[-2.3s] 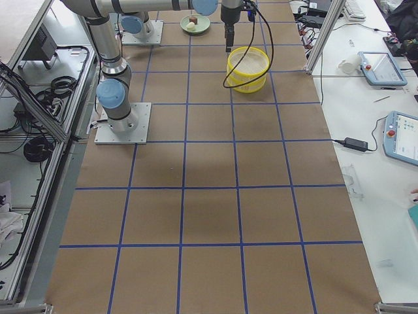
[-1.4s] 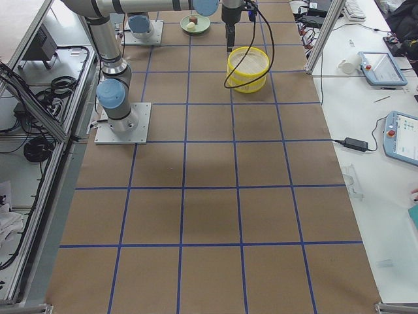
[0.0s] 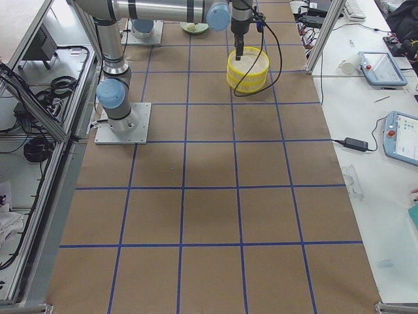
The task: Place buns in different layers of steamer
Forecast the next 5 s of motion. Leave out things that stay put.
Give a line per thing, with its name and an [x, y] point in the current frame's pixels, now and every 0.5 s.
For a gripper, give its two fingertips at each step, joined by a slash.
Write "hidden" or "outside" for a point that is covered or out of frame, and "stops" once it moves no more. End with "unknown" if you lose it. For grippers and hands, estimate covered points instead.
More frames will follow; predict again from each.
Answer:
yellow steamer layer: [248, 65] [248, 65] [248, 65] [248, 65] [247, 65] [246, 65] [247, 58] [248, 71] [248, 80] [248, 87] [248, 88]
white bun: [191, 26] hidden hidden hidden hidden hidden hidden [225, 10] [232, 16] [243, 24] hidden
robot's left gripper: [191, 17]/[196, 24] [190, 19]/[195, 26] [190, 20]/[195, 27] [190, 22]/[194, 28] [189, 23]/[194, 29] [192, 25]/[193, 27] [203, 17]/[203, 18] [219, 9]/[220, 10] [235, 14]/[235, 14] [243, 26]/[244, 27] [247, 47]/[247, 47]
robot's right gripper: [237, 48]/[238, 61] [245, 59]/[245, 72] [248, 68]/[248, 81] [248, 70]/[247, 83] [247, 76]/[247, 81] [246, 79]/[246, 81] [248, 73]/[248, 74] [251, 82]/[252, 83] [254, 95]/[254, 97] [255, 100]/[255, 102] [254, 102]/[255, 103]

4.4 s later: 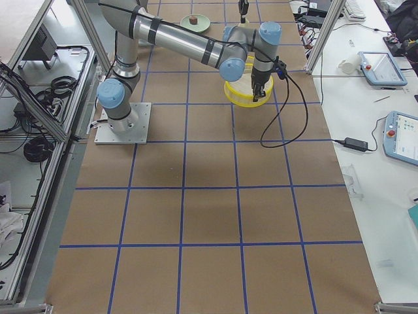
yellow steamer layer: [248, 87] [248, 88] [248, 88] [249, 84] [249, 80] [249, 71] [248, 59] [248, 61] stops
robot's left gripper: [243, 24]/[243, 24] [246, 45]/[247, 45] [246, 56]/[247, 56] [244, 50]/[250, 51] [242, 26]/[247, 29] [233, 3]/[237, 7] outside/[224, 1] [209, 1]/[205, 7] [198, 8]/[194, 13] [197, 15]/[194, 19] [195, 18]/[193, 22]
robot's right gripper: [255, 100]/[255, 102] [254, 102]/[255, 103] [254, 102]/[255, 103] [254, 102]/[255, 103] [254, 99]/[255, 101] [252, 84]/[252, 85] [247, 72]/[247, 73] [247, 74]/[247, 75] stops

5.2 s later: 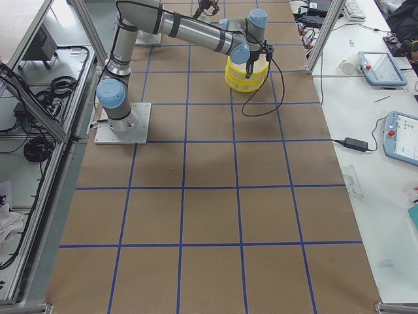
brown bun: hidden hidden hidden hidden hidden hidden hidden hidden hidden [246, 43] [246, 52]
robot's left gripper: [194, 19]/[192, 24] [194, 20]/[191, 24] [194, 19]/[191, 23] [192, 22]/[192, 23] [198, 21]/[198, 22] [212, 13]/[212, 14] [227, 9]/[227, 9] [243, 11]/[243, 11] [250, 22]/[251, 22] [248, 40]/[249, 40] [245, 50]/[245, 50]
robot's right gripper: [247, 77]/[247, 79] [246, 79]/[246, 80] [246, 78]/[246, 80] [250, 67]/[249, 77] [235, 50]/[234, 60] [229, 45]/[227, 55] stops

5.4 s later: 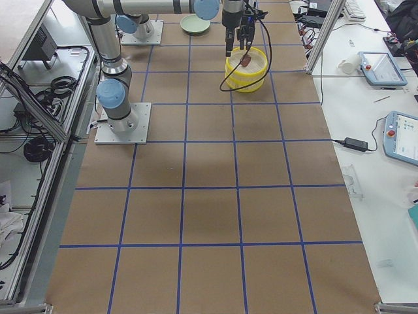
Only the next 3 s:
robot's left gripper: [243, 51]/[247, 51] [242, 46]/[251, 46] [240, 27]/[247, 31] outside/[228, 4] outside stops

